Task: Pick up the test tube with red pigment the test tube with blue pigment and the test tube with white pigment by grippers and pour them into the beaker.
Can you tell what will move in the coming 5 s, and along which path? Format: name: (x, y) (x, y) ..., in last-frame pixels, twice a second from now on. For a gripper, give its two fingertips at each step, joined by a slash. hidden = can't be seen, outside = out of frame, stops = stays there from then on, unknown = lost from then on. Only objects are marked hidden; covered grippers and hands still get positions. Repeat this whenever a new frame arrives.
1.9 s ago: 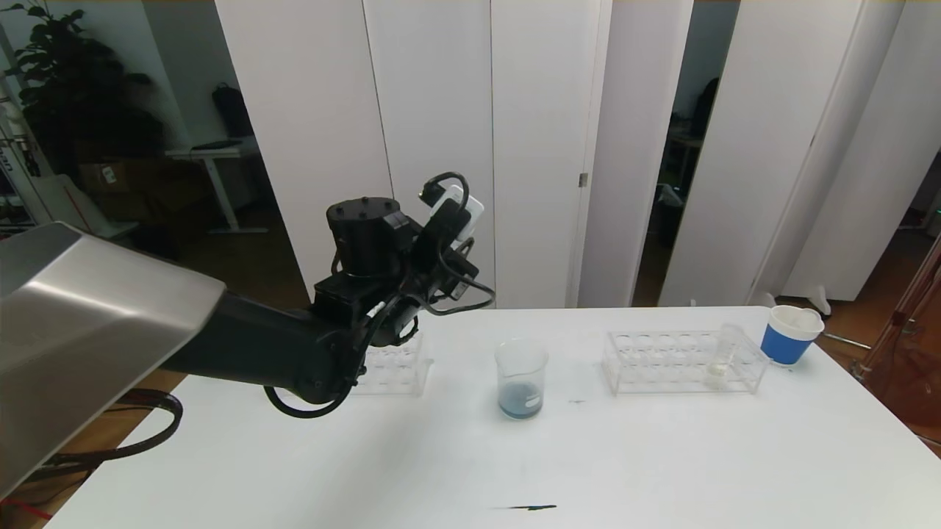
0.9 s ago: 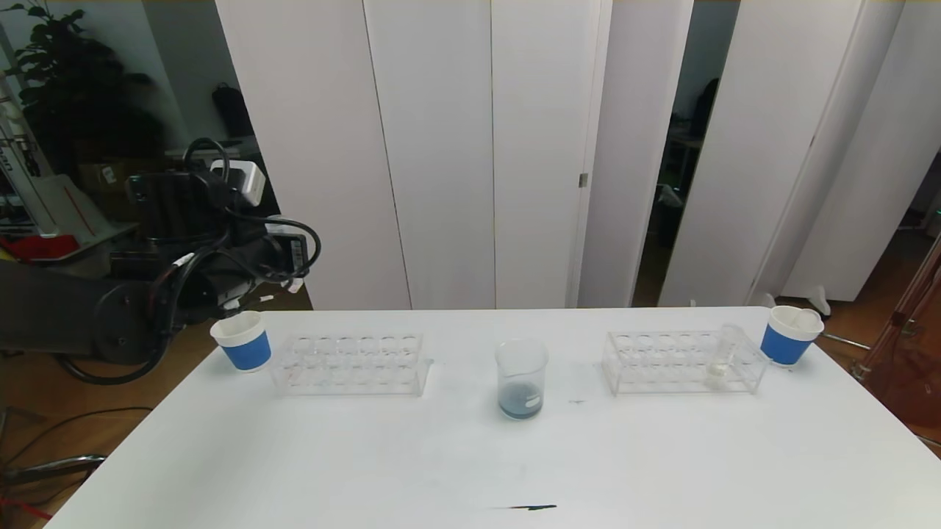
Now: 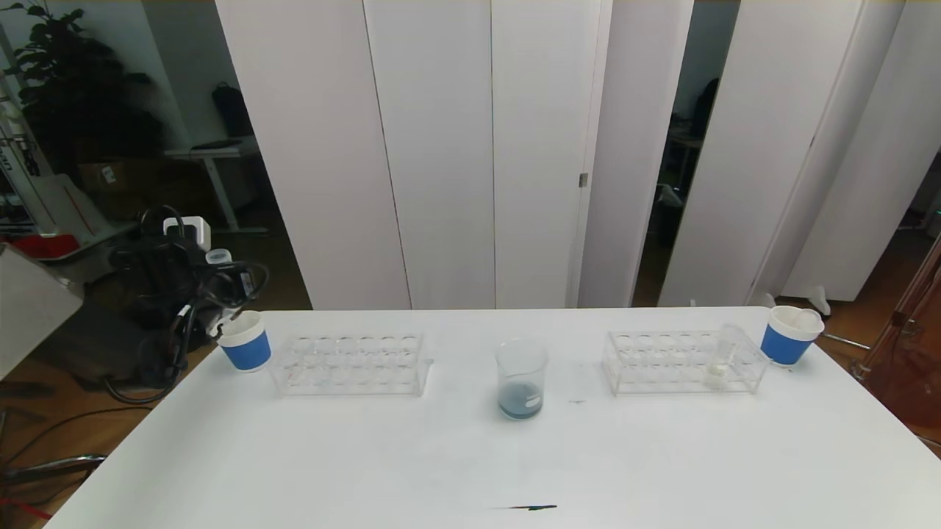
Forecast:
clear empty test tube: (229, 285) (236, 307) (239, 314) (242, 319) (250, 326) stops
left gripper: (216, 276)/(241, 273) (223, 298)/(247, 295) (226, 305)/(250, 301) (229, 310)/(254, 306) (218, 307)/(270, 302) (198, 288)/(261, 282) (149, 290)/(226, 279) (32, 358)/(131, 341) outside outside outside

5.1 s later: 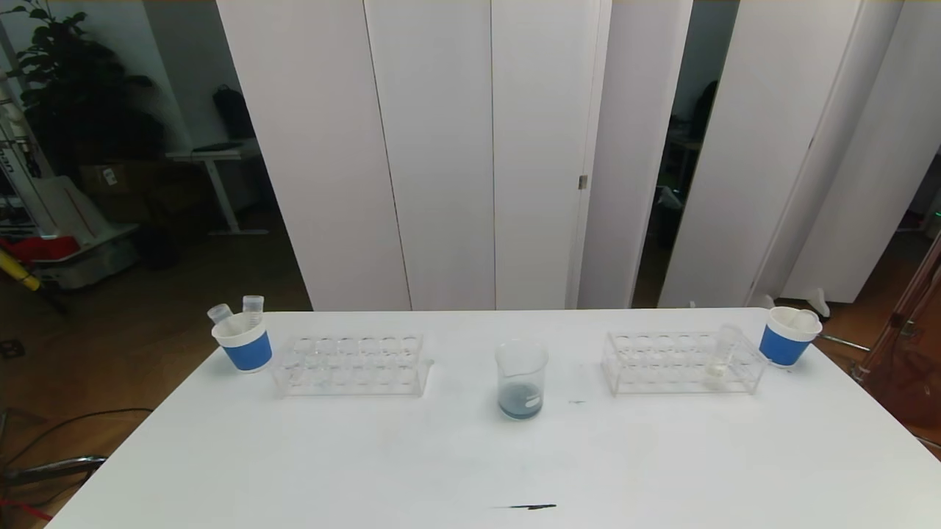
right gripper: outside outside outside outside outside outside (769, 344)/(853, 338) (751, 374)/(834, 371) (726, 375)/(803, 373) (702, 356)/(773, 352) (687, 346)/(754, 342)

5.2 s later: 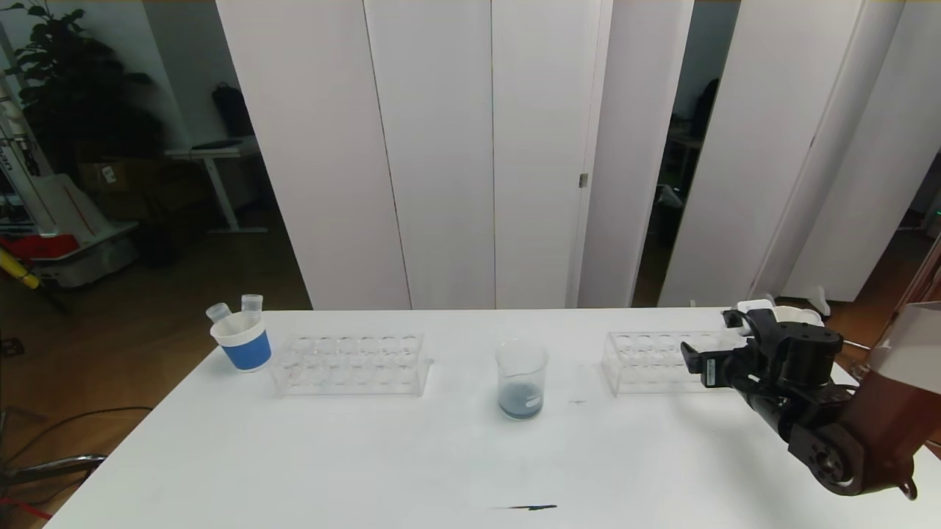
test tube with white pigment: (723, 356) (722, 354) (722, 354) (723, 349) (725, 342) (731, 314) (728, 243) (695, 202) (653, 220) (612, 238) (580, 253)
right gripper: (682, 344)/(748, 339) (707, 340)/(736, 341) (709, 338)/(734, 341) (710, 333)/(735, 336) (713, 326)/(738, 329) (719, 299)/(744, 302) (715, 228)/(743, 229) (682, 188)/(711, 184) (639, 212)/(665, 202) (595, 235)/(620, 221) (563, 254)/(581, 235)

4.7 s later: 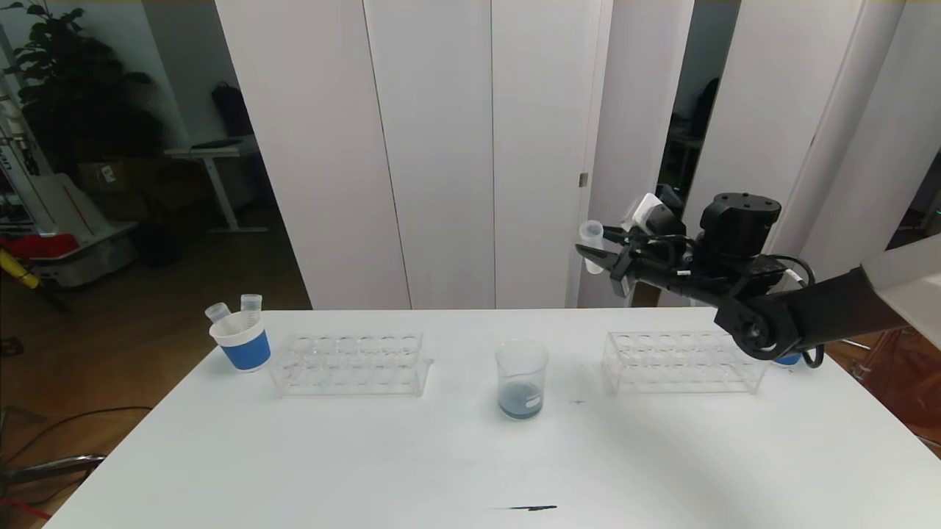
test tube with white pigment: (593, 247) (569, 258) (551, 269) (545, 275) (539, 279) (535, 276) (535, 273) (533, 271) (531, 267) (531, 261) (530, 257)
right gripper: (575, 245)/(598, 229) (552, 262)/(565, 240) (534, 277)/(540, 253) (531, 287)/(533, 262) (529, 292)/(526, 266) (526, 291)/(523, 264) (526, 289)/(523, 263) (525, 287)/(521, 261) (523, 284)/(518, 257) (523, 278)/(518, 253) (523, 274)/(517, 250)

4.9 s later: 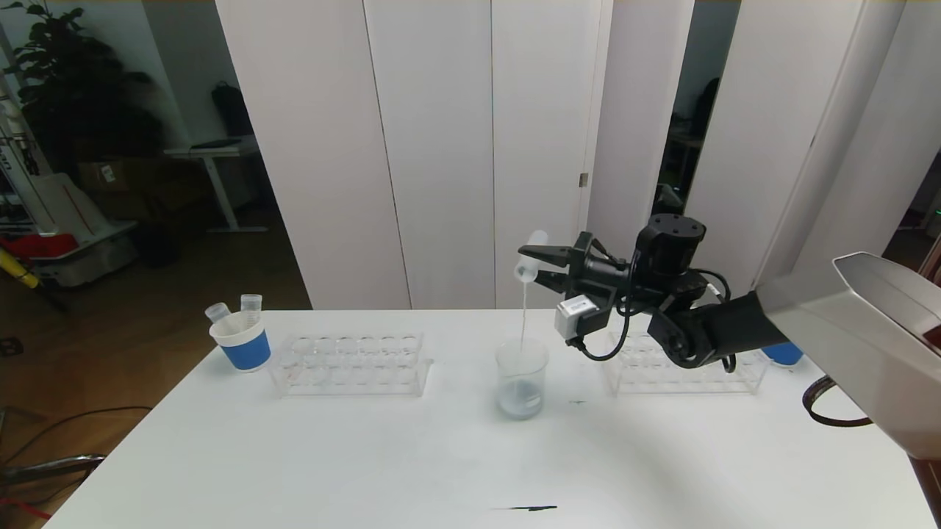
test tube with white pigment: (531, 257) (529, 255) (528, 247) (551, 220) (607, 231) (695, 234) (804, 227) (863, 225) (888, 226) (863, 253) (828, 282)
right gripper: (523, 275)/(518, 250) (522, 273)/(516, 249) (520, 263)/(515, 237) (534, 226)/(544, 201) (590, 222)/(615, 217) (679, 222)/(710, 219) (788, 212)/(823, 213) (849, 207)/(884, 210) (876, 210)/(912, 213) (851, 236)/(883, 241) (819, 267)/(846, 271)

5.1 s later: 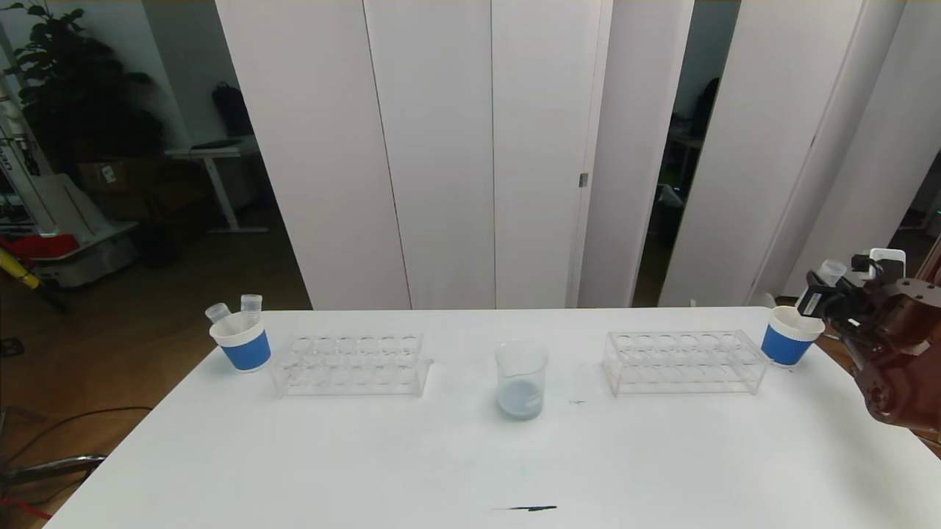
test tube with white pigment: (819, 289) (816, 300) (814, 311) (811, 317) (812, 320) stops
right gripper: (810, 275)/(837, 279) (808, 284)/(835, 290) (806, 294)/(833, 301) (783, 299)/(840, 304) (776, 300)/(846, 304) (786, 292)/(856, 296) (811, 267)/(883, 274) outside outside outside outside

